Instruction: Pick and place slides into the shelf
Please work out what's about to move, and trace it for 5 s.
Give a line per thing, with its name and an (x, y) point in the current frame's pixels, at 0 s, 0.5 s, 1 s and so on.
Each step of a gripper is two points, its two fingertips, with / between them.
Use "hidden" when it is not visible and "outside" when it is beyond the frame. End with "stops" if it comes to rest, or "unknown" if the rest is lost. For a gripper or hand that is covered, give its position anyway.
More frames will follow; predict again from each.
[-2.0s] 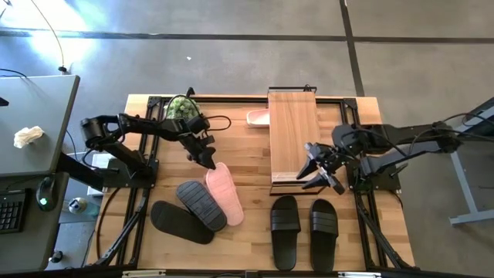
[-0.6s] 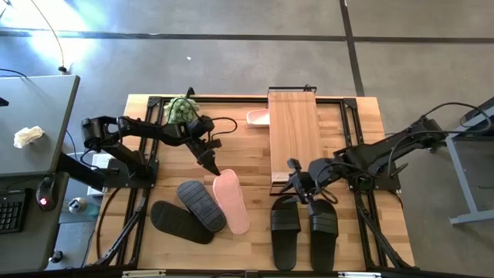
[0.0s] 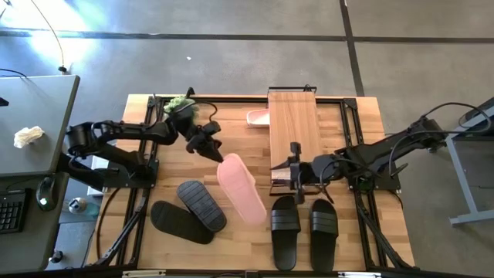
pink slide sandal: (242, 189) (245, 182) (244, 181) (244, 181) (244, 179) (245, 177) (245, 175) (248, 167) (263, 135) (269, 106) (261, 97)
robot's left gripper: (223, 162)/(223, 162) (223, 156)/(223, 156) (224, 155)/(224, 155) (225, 153)/(225, 153) (225, 153)/(225, 153) (226, 152)/(226, 152) (227, 151)/(227, 151) (226, 148)/(222, 149) (229, 142)/(224, 143) (237, 127)/(236, 134) (235, 128)/(233, 135)
robot's right gripper: (272, 179)/(271, 170) (279, 199)/(278, 194) (268, 195)/(268, 191) (263, 196)/(263, 191) (267, 197)/(267, 192) (263, 194)/(262, 186) (258, 183)/(259, 179) (258, 180)/(258, 179) (271, 162)/(271, 161) (281, 115)/(281, 114) (261, 117)/(261, 116)

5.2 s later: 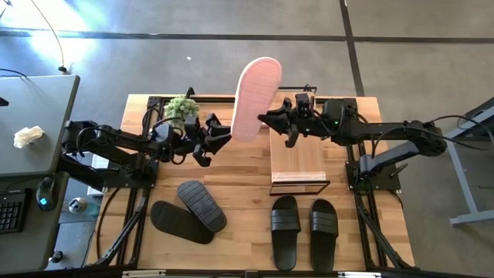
pink slide sandal: (255, 99) (255, 97) (249, 100) (258, 102) (267, 103) (276, 105) (269, 115) (273, 133) (276, 134) (284, 129) (293, 124)
robot's left gripper: (235, 128)/(233, 135) (235, 132)/(233, 139) (245, 134)/(243, 140) (243, 129)/(242, 131) (245, 124)/(245, 126) (248, 121)/(249, 125) (239, 118)/(239, 121) (245, 132)/(245, 134) (245, 132)/(245, 134) (244, 130)/(243, 136) (236, 133)/(237, 141)
robot's right gripper: (260, 117)/(260, 116) (260, 114)/(260, 113) (254, 116)/(254, 116) (254, 116)/(254, 115) (269, 125)/(269, 121) (318, 120)/(317, 117) (331, 130)/(329, 133) (319, 132)/(320, 135) (301, 131)/(302, 134) (303, 128)/(303, 128) (323, 120)/(323, 120)

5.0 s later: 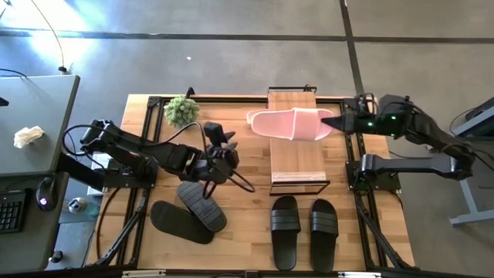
pink slide sandal: (293, 124) (295, 121) (297, 118) (296, 117) (295, 116) (290, 115) (287, 113) (285, 112) (265, 121) (240, 132) (240, 137)
robot's left gripper: (236, 133)/(237, 141) (235, 139)/(237, 145) (241, 120)/(242, 123) (252, 118)/(254, 120) (256, 114)/(257, 116) (257, 113)/(257, 115) (255, 111)/(257, 113) (254, 111)/(255, 112) (223, 108)/(225, 109) (200, 128)/(202, 128) (222, 141)/(223, 140)
robot's right gripper: (323, 120)/(323, 120) (329, 118)/(329, 118) (326, 114)/(326, 114) (325, 113)/(325, 112) (322, 112)/(323, 112) (319, 111)/(319, 110) (317, 109)/(317, 109) (317, 110)/(318, 109) (331, 115)/(334, 112) (333, 128)/(334, 125) (334, 135)/(335, 133)

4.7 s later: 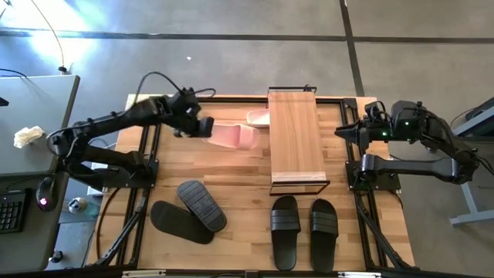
pink slide sandal: (231, 136) (246, 137) (265, 137) (276, 136) stops
robot's left gripper: (210, 136)/(212, 136) (230, 142)/(232, 142) (246, 141)/(247, 141) (257, 143)/(258, 142) (256, 138)/(259, 136) (253, 138)/(259, 136) (250, 137)/(258, 134) (242, 132)/(250, 130) (248, 138)/(253, 144) (243, 141)/(247, 146) (245, 148)/(246, 149)
robot's right gripper: (333, 133)/(335, 131) (334, 135)/(335, 133) (334, 137)/(335, 134) (334, 138)/(335, 135) (334, 139)/(336, 136) (334, 139)/(337, 136) (335, 140)/(338, 137) (336, 140)/(338, 137) (339, 143)/(341, 138) (350, 140)/(351, 137) (352, 142)/(353, 141)

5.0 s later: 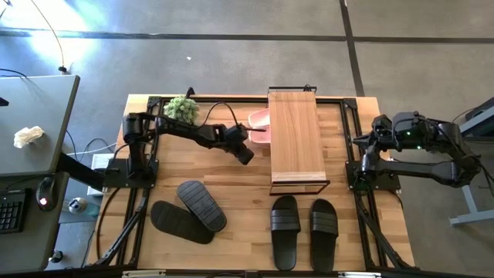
robot's left gripper: (245, 148)/(246, 149) (249, 142)/(249, 142) (247, 133)/(247, 133) (253, 133)/(253, 133) (253, 133)/(253, 133) (253, 128)/(253, 128) (241, 119)/(241, 119) (244, 122)/(244, 122) (248, 122)/(248, 122) (250, 122)/(250, 122) (257, 120)/(257, 120)
robot's right gripper: (352, 142)/(353, 141) (352, 141)/(353, 140) (352, 141)/(353, 140) (352, 141)/(352, 140) (353, 137)/(354, 136) (353, 135)/(354, 134) (353, 134)/(353, 133) (354, 131)/(355, 130) (352, 131)/(353, 130) stops

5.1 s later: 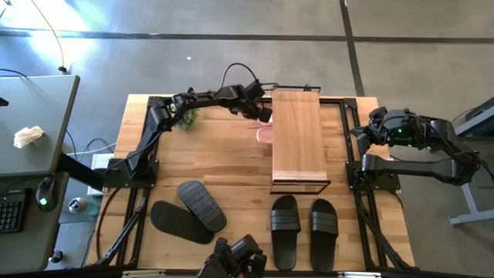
robot's left gripper: (258, 117)/(258, 117) (251, 115)/(251, 115) (247, 119)/(247, 119) (249, 118)/(249, 118) (255, 119)/(255, 119) (254, 117)/(254, 117) (256, 120)/(256, 120) (259, 118)/(259, 118) (254, 122)/(254, 122) (247, 120)/(247, 120) (245, 134)/(245, 134)
robot's right gripper: (350, 132)/(350, 131) (343, 129)/(344, 129) (331, 116)/(331, 116) (325, 118)/(325, 118) (321, 118)/(321, 118) (317, 118)/(317, 118) (317, 118)/(317, 118) (317, 117)/(317, 117) (317, 118)/(317, 118) (324, 118)/(324, 118) (317, 125)/(317, 125)

